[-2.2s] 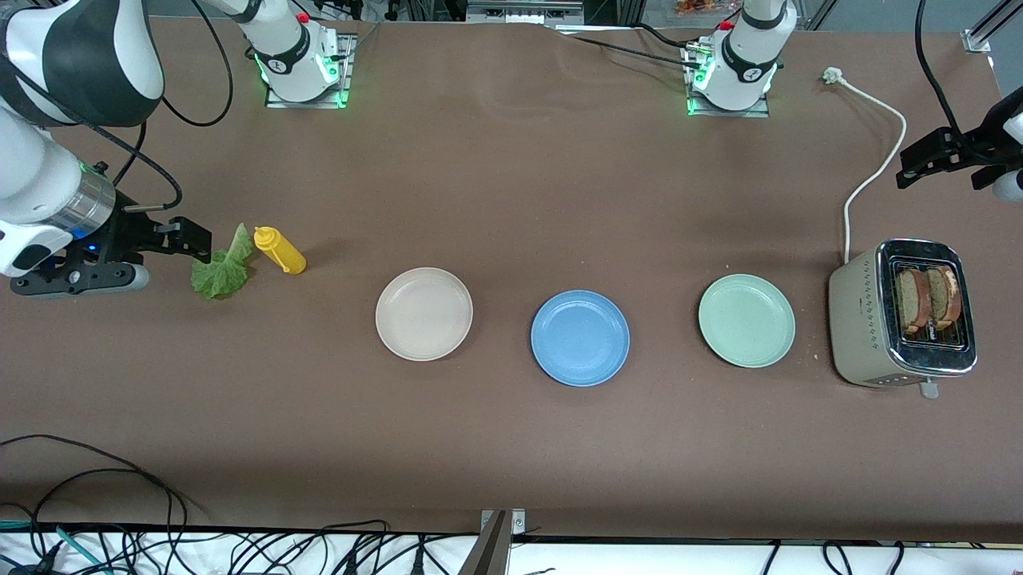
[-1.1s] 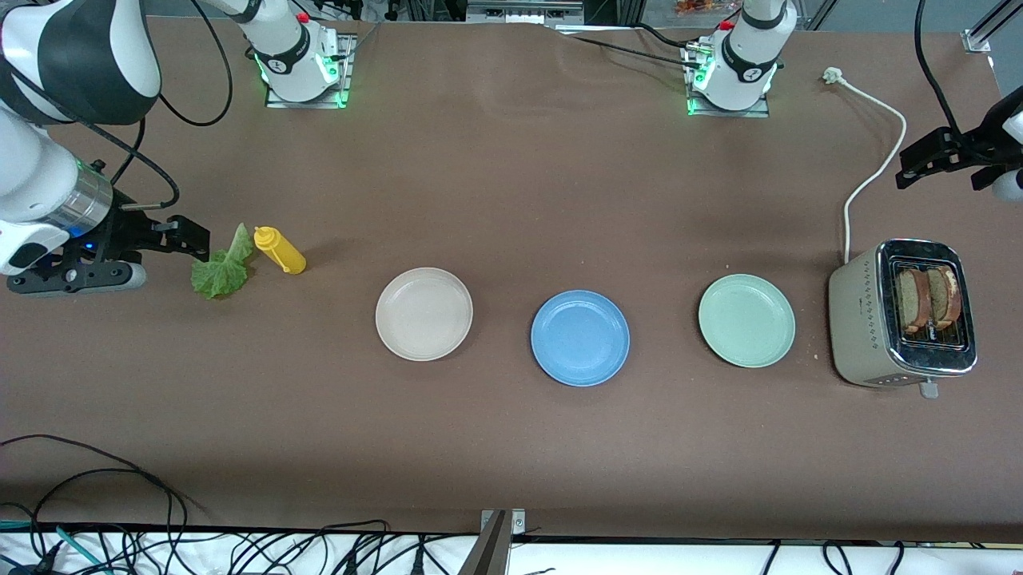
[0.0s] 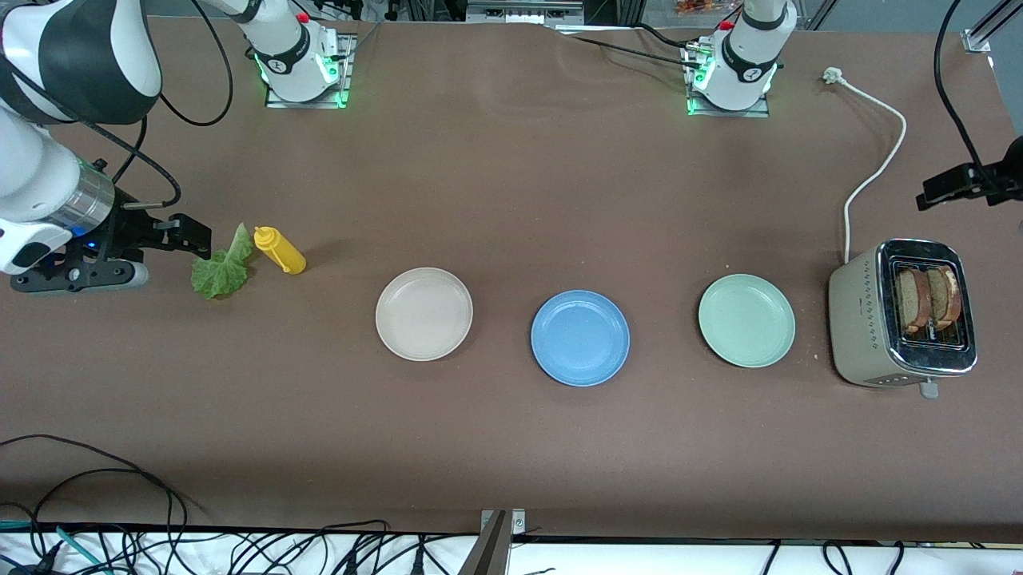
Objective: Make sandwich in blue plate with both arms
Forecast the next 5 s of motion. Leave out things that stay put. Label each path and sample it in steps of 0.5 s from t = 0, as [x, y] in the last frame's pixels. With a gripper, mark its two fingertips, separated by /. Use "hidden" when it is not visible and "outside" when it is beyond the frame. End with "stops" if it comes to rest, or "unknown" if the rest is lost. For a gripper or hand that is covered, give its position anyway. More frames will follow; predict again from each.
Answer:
slice of brown bread: [913, 300] [913, 300] [913, 300] [913, 300] [913, 300] [913, 300] [923, 295] [947, 284] [957, 275] [941, 273] [838, 289]
robot's left gripper: [920, 203]/[984, 199] [908, 236]/[966, 230] [894, 252]/[950, 246] [877, 273]/[929, 268] [887, 280]/[939, 274] [896, 280]/[922, 277] [914, 282]/[921, 282] [948, 261]/[953, 260] [976, 227]/[982, 227] [957, 229]/[963, 228] [848, 243]/[852, 243]

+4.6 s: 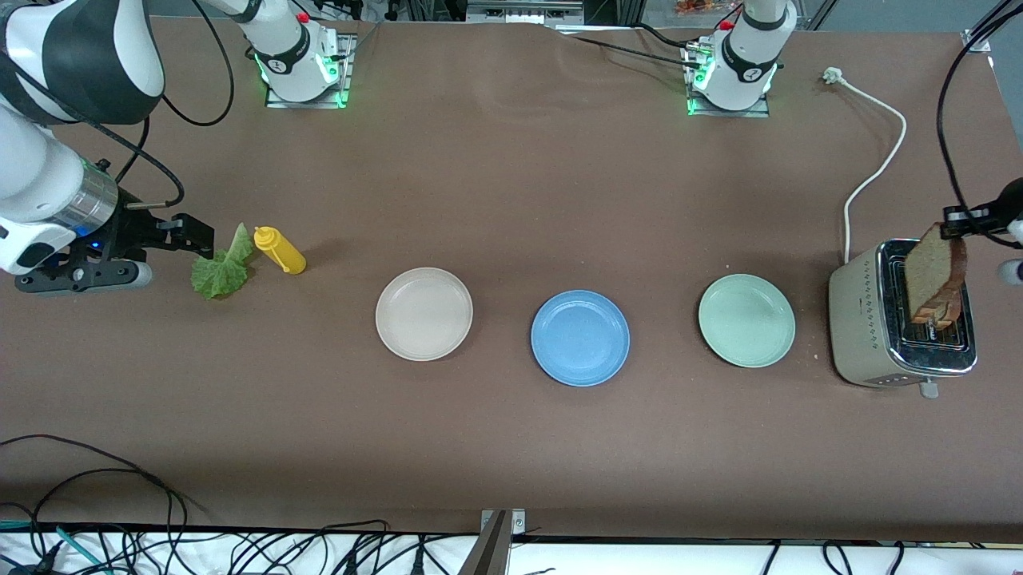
slice of brown bread: [935, 273] [803, 295] [681, 311] [630, 319] [582, 327] [573, 327] [567, 326] [561, 326] [578, 338] [589, 344] [595, 346]
robot's left gripper: [944, 231]/[950, 231] [818, 253]/[823, 254] [687, 276]/[690, 276] [614, 294]/[617, 294] [587, 298]/[589, 298] [582, 299]/[585, 299] [573, 295]/[576, 295] [572, 300]/[575, 300] [596, 315]/[599, 316] [603, 319]/[607, 320] [621, 328]/[632, 328]

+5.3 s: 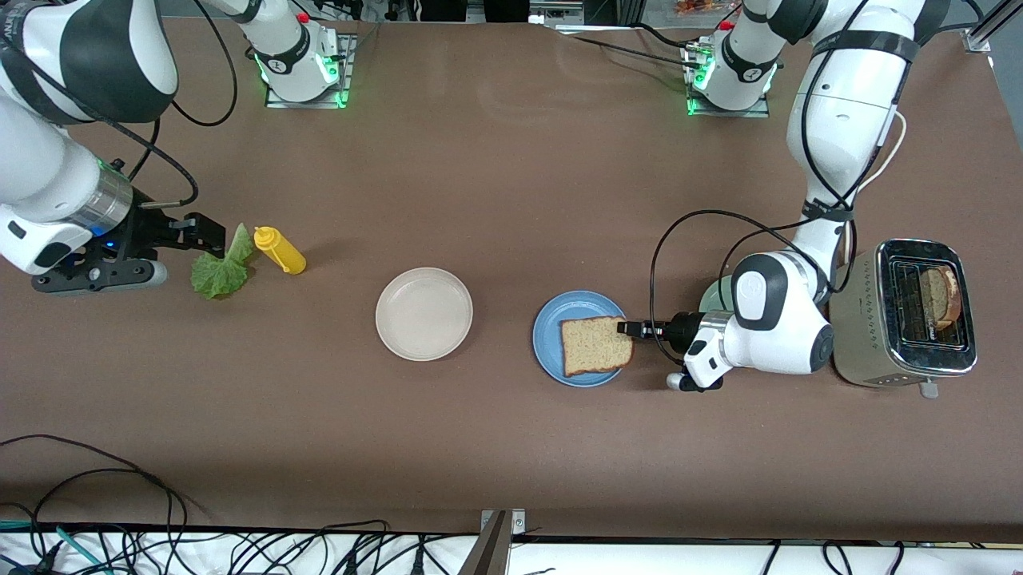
robot's left gripper: [618, 326]/[631, 327] [613, 321]/[631, 321] [615, 321]/[636, 321] [685, 316]/[705, 315] [772, 292]/[813, 298] [870, 240]/[929, 247] [881, 217]/[946, 217] [919, 209]/[985, 204] [900, 207]/[963, 201] [890, 190]/[955, 184] [898, 199]/[966, 194]
robot's right gripper: [156, 259]/[217, 253] [166, 262]/[227, 255] [164, 266]/[226, 259] [165, 266]/[226, 259] [167, 266]/[228, 259] [170, 266]/[231, 259] [153, 271]/[213, 265] [124, 257]/[178, 257] [148, 245]/[194, 248] [184, 236]/[225, 241] [204, 248]/[241, 255]

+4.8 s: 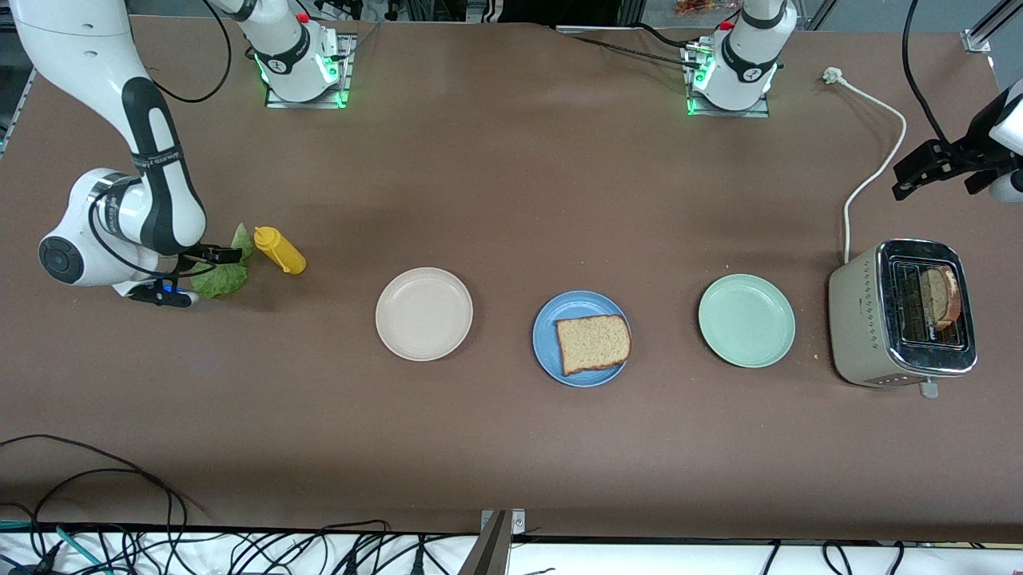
green lettuce leaf: [224, 268] [220, 270] [217, 271] [199, 272] [171, 272] [274, 286] [414, 295] [510, 302] [550, 310] [590, 319] [596, 327]
robot's left gripper: [897, 193]/[964, 188] [899, 204]/[967, 198] [900, 204]/[968, 199] [902, 204]/[969, 198] [902, 205]/[970, 199] [902, 205]/[970, 199] [903, 205]/[971, 199] [906, 206]/[974, 200] [918, 214]/[986, 207] stops
robot's right gripper: [197, 246]/[236, 251] [217, 249]/[248, 254] [229, 253]/[234, 254] [216, 256]/[218, 256] [180, 251]/[183, 251] [262, 262]/[265, 261] [414, 272]/[416, 270] [524, 290]/[526, 288] [571, 308]/[572, 306] [580, 319]/[581, 317] [581, 332]/[582, 330]

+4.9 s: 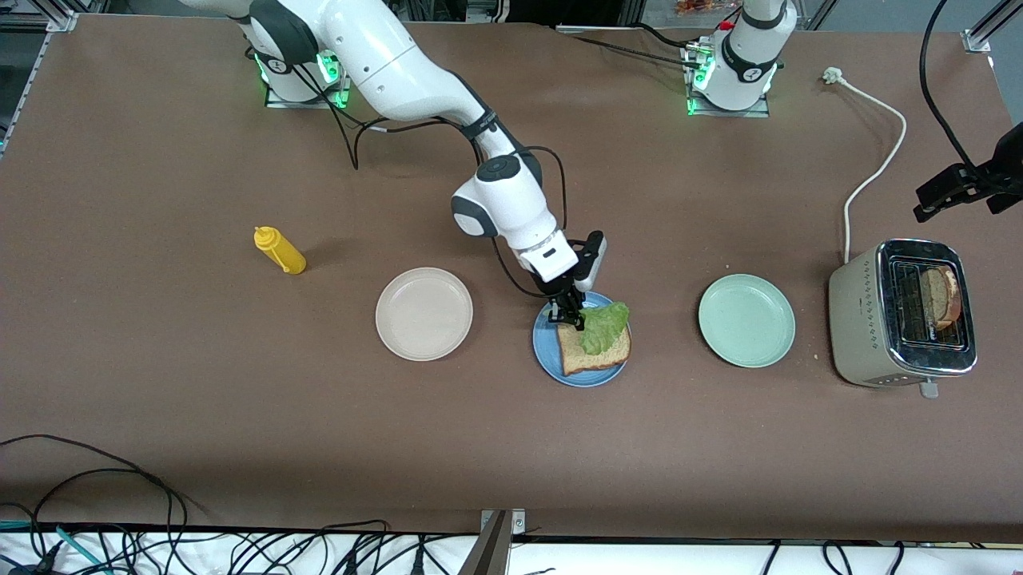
robot's left gripper: [919, 215]/[987, 208] [920, 215]/[988, 208] [920, 215]/[988, 208] [920, 216]/[988, 208] [920, 216]/[988, 208] [920, 216]/[987, 208] [910, 225]/[976, 218] [915, 261]/[975, 253] [935, 289]/[992, 284] [941, 297]/[997, 292] [941, 297]/[996, 293]
robot's right gripper: [583, 329]/[584, 327] [578, 338]/[579, 336] [587, 334]/[587, 332] [592, 336]/[596, 323] [587, 341]/[598, 309] [579, 349]/[595, 315] [511, 315]/[543, 274] [313, 295]/[368, 260] [188, 275]/[249, 252] [161, 261]/[214, 239] [159, 256]/[206, 233]

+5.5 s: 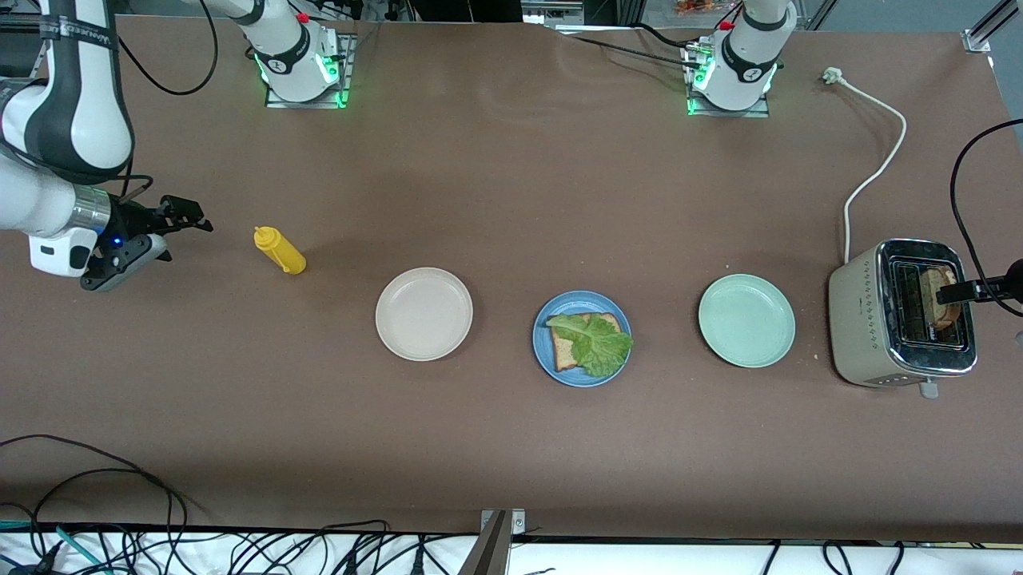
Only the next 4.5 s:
yellow mustard bottle: [280, 251] [280, 251] [280, 251] [280, 251] [280, 251] [276, 259] [266, 281] [260, 304] [314, 332] [417, 335]
robot's right gripper: [169, 255]/[207, 228] [175, 257]/[200, 219] [209, 260]/[220, 217] [239, 269]/[245, 226] [263, 277]/[265, 235] [277, 276]/[278, 235] [292, 273]/[292, 252] [270, 309]/[270, 296] [324, 330]/[325, 326] [411, 340]/[412, 336]

